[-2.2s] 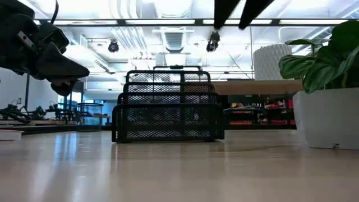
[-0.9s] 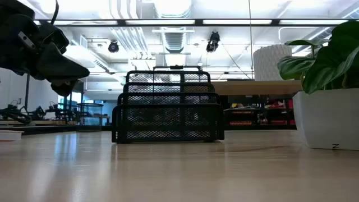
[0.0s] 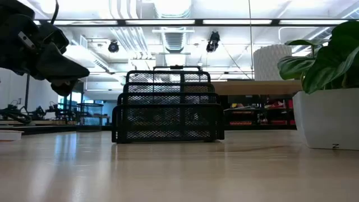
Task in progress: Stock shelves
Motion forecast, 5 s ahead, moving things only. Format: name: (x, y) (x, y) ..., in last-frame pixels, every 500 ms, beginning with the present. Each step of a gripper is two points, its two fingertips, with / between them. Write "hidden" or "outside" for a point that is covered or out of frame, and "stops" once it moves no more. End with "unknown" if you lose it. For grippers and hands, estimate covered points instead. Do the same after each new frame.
leafy plant in white pot: (332, 90) (332, 90) (332, 90) (333, 90) (335, 90) (339, 92) (346, 91) (349, 91) (349, 91) (350, 91) (354, 93)
right gripper: outside (250, 0)/(259, 29) (200, 19)/(212, 46) (230, 44)/(249, 58) (260, 68)/(285, 69) (278, 76)/(306, 73) (273, 59)/(285, 65) (260, 35)/(277, 56) (256, 20)/(298, 54) (285, 53)/(333, 76) (302, 82)/(348, 90)

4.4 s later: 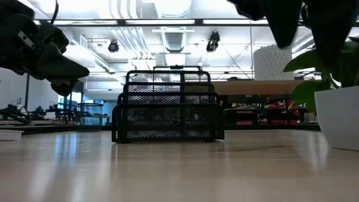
leafy plant in white pot: (349, 91) (353, 92) (356, 93) (357, 94) (355, 94) (348, 94) (335, 92) (311, 84) (281, 66) (235, 40) (213, 41)
right gripper: (282, 48)/(330, 73) (299, 76)/(345, 87) (307, 96)/(354, 96) (304, 101)/(356, 99) (317, 106)/(358, 101) (326, 107)/(353, 101) (324, 104)/(339, 100) (298, 97)/(309, 93) (270, 72)/(280, 70) (227, 40)/(235, 41) (209, 43)/(215, 44)

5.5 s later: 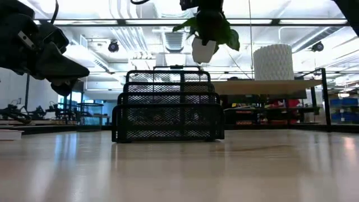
leafy plant in white pot: (206, 39) (206, 48) (217, 55) (221, 58) (220, 59) (218, 59) stops
right gripper: (204, 45)/(209, 45) (204, 53)/(209, 53) (209, 59)/(216, 59) (211, 63)/(218, 62) (208, 66)/(217, 64) (206, 66)/(217, 64) (203, 63)/(216, 60) (201, 60)/(216, 56) (194, 47)/(209, 41) (189, 29)/(200, 23) (205, 28)/(209, 27)

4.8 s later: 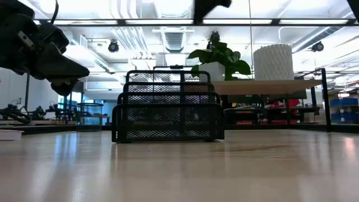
left gripper: (89, 73)/(87, 71) (89, 72)/(87, 70) (89, 72)/(87, 70) (89, 72)/(87, 70) (89, 72)/(87, 70) (89, 72)/(87, 70) (92, 55)/(90, 52) (95, 33)/(93, 30) (56, 15)/(52, 11) (47, 21)/(31, 28) (31, 43)/(17, 47)
right gripper: (195, 24)/(200, 22) (220, 34)/(223, 33) (241, 45)/(243, 44) (242, 63)/(245, 61) (242, 68)/(244, 67) (240, 72)/(243, 71) (248, 62)/(249, 60) (259, 48)/(257, 45) (226, 30)/(223, 23) (211, 28)/(208, 21) (182, 46)/(178, 39)

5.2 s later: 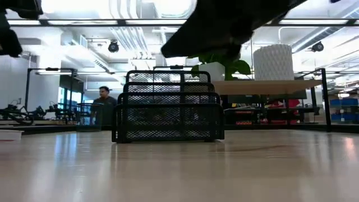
pink spiral notebook: hidden hidden hidden hidden hidden hidden hidden (3, 94) (2, 97) (36, 81) (78, 60)
flat white book: (6, 135) (6, 135) (6, 135) (6, 135) (6, 135) (6, 135) (9, 136) (12, 136) stops
right gripper: (165, 57)/(162, 50) (59, 27)/(57, 20) (0, 24)/(0, 16) (0, 68)/(0, 57) (0, 66)/(0, 53) (0, 94)/(0, 79) (0, 104)/(0, 95) (0, 93)/(0, 89) (0, 59)/(0, 56) (43, 43)/(44, 41) (97, 33)/(98, 31)

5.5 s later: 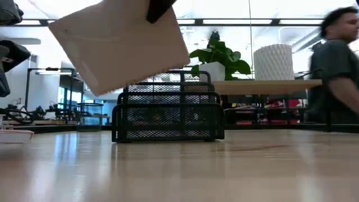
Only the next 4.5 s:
pink spiral notebook: (121, 39) (133, 60) (147, 81) (157, 94) (159, 98) (157, 100) (157, 100) (158, 92) (163, 99) (158, 100)
black mesh file organizer: (168, 107) (166, 106) (165, 106) (163, 106) stops
left gripper: (8, 94)/(6, 94) (12, 94)/(8, 94) (13, 93)/(10, 94) (17, 91)/(13, 93) (23, 88)/(20, 90) (30, 84)/(27, 86) stops
right gripper: (151, 22)/(153, 21) (157, 40)/(159, 39) (166, 62)/(168, 60) (178, 80)/(180, 78) (181, 88)/(184, 86) (179, 93)/(182, 91) (182, 91)/(184, 89) (184, 82)/(186, 80) (187, 88)/(190, 85) (183, 90)/(186, 88)

